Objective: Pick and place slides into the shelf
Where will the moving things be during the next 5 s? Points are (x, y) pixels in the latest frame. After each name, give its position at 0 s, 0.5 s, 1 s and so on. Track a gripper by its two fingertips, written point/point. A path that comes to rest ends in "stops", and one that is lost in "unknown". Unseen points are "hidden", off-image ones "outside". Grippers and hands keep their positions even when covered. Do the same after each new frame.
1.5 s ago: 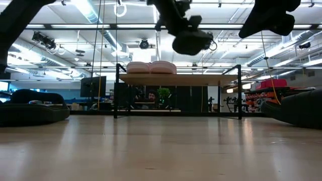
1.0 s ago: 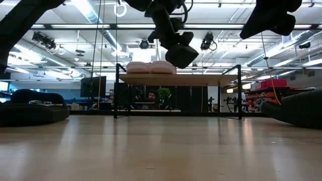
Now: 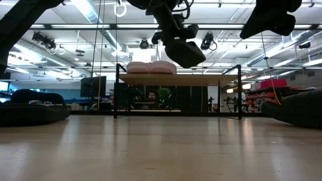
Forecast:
black slide sandal: (185, 54) (189, 60) (192, 66) (190, 68) (188, 67) (188, 67) (187, 67) (178, 66) (173, 68) stops
wooden shelf with black frame: (178, 89) (178, 89) (178, 89) (176, 89) (174, 89) (174, 89) (174, 89) (166, 89) (160, 89) stops
pink slide sandal: (138, 68) (138, 68) (138, 68) (135, 67) (130, 67) (130, 67) (130, 67) (124, 67) (120, 67) stops
pink slide sandal: (163, 67) (163, 67) (163, 67) (160, 67) (156, 66) (156, 66) (156, 66) (150, 67) (146, 67) stops
robot's left gripper: (179, 50)/(186, 50) (185, 56)/(191, 55) (185, 62)/(192, 61) (177, 67)/(185, 68) (176, 40)/(179, 42) outside outside outside outside outside outside
robot's right gripper: (241, 36)/(241, 37) (241, 36)/(241, 37) (241, 36)/(241, 37) (241, 36)/(241, 37) (234, 34)/(234, 35) (216, 47)/(216, 47) (203, 66)/(203, 66) (188, 69)/(188, 69) (185, 80)/(185, 80) (194, 58)/(194, 58) (222, 7)/(222, 7)

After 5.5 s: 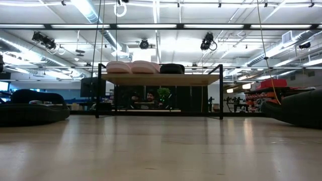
black slide sandal: hidden hidden hidden hidden hidden hidden hidden hidden (238, 17) (212, 34) (200, 58)
dark green slide sandal: (299, 109) (299, 109) (299, 109) (299, 109) (299, 109) (299, 109) (299, 109) (282, 108) (258, 108) stops
robot's left gripper: (127, 2)/(127, 2) (122, 46)/(122, 46) (121, 54)/(121, 55) (122, 54)/(122, 54) (122, 54)/(122, 54) (122, 54)/(122, 54) (123, 53)/(123, 54) (123, 53)/(123, 54) (123, 53)/(123, 53) (121, 41)/(121, 41) (119, 36)/(119, 36)
robot's right gripper: outside outside outside outside outside outside outside outside (228, 2)/(228, 2) (202, 36)/(202, 36) (202, 53)/(202, 53)

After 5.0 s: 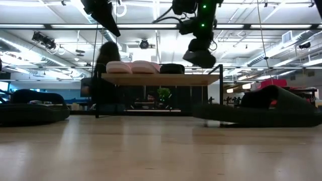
black slide sandal: (200, 58) (200, 62) (201, 66) (201, 66) (200, 66) stops
robot's left gripper: (119, 36)/(119, 36) (119, 36)/(119, 36) (119, 36)/(119, 36) (119, 36)/(119, 36) (119, 36)/(119, 36) (118, 37)/(118, 37) (117, 37)/(117, 37) (91, 41)/(91, 41) (59, 43)/(58, 42) (47, 66)/(42, 70) (28, 92)/(18, 103)
robot's right gripper: (202, 53)/(202, 53) (202, 58)/(202, 58) (203, 64)/(203, 64) (201, 67)/(202, 65) (198, 67)/(200, 64) (198, 62)/(199, 59) (187, 35)/(190, 35) (193, 32)/(195, 34) (229, 56)/(231, 57) (224, 54)/(225, 54) (223, 53)/(225, 54)

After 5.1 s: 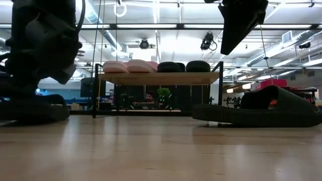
dark green slide sandal: (32, 108) (52, 106) (90, 81) (110, 94) (109, 107) (110, 109) (111, 109) (111, 109) (112, 109) (115, 108) (117, 108)
robot's left gripper: (28, 95)/(18, 106) (45, 94)/(44, 94) (106, 74)/(106, 75) (120, 79)/(120, 80) (110, 97)/(110, 97) (108, 98)/(107, 102) (96, 82)/(92, 85) (108, 86)/(108, 86) (113, 115)/(113, 115) (102, 113)/(102, 113) (105, 112)/(104, 113)
robot's right gripper: (223, 54)/(225, 54) (221, 55)/(223, 55) (216, 58)/(218, 58) stops

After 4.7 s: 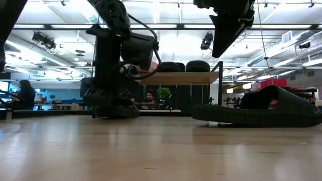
dark green slide sandal: (260, 109) (260, 109) (262, 109) (265, 109) (265, 109) (266, 108) (232, 67) (174, 50) (144, 73) (140, 101) (141, 104)
robot's left gripper: (105, 112)/(105, 112) (104, 112)/(104, 112) (115, 99)/(112, 103) (117, 99)/(113, 104) (117, 99)/(114, 104) (118, 99)/(115, 104) (105, 97)/(102, 100) (82, 65)/(80, 67) (82, 25)/(82, 26) (78, 14)/(79, 14) (78, 14)/(79, 14)
robot's right gripper: (215, 57)/(216, 56) (230, 52)/(232, 53) (250, 84)/(256, 82) (261, 97)/(266, 91) (248, 86)/(251, 79) (278, 105)/(280, 97) (256, 88)/(256, 87) (169, 46)/(169, 46) (152, 88)/(152, 87) (148, 98)/(148, 98) (148, 97)/(148, 97)

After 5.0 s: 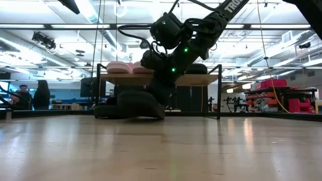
dark green slide sandal: (141, 104) (141, 107) (142, 109) (145, 108) (148, 108) stops
robot's left gripper: (78, 14)/(79, 14) (78, 14)/(78, 14) (75, 11)/(75, 11) (73, 6)/(73, 6) (73, 6)/(73, 6) (73, 6)/(73, 6) (73, 6)/(73, 5) outside (68, 3)/(68, 2) (80, 5)/(80, 3) (86, 12)/(86, 11)
robot's right gripper: (148, 97)/(148, 97) (144, 101)/(147, 97) (143, 64)/(147, 65) (124, 89)/(124, 89) (133, 110)/(133, 110) (139, 111)/(139, 111) (133, 95)/(133, 95) outside outside (266, 0)/(265, 1) (268, 20)/(267, 21)

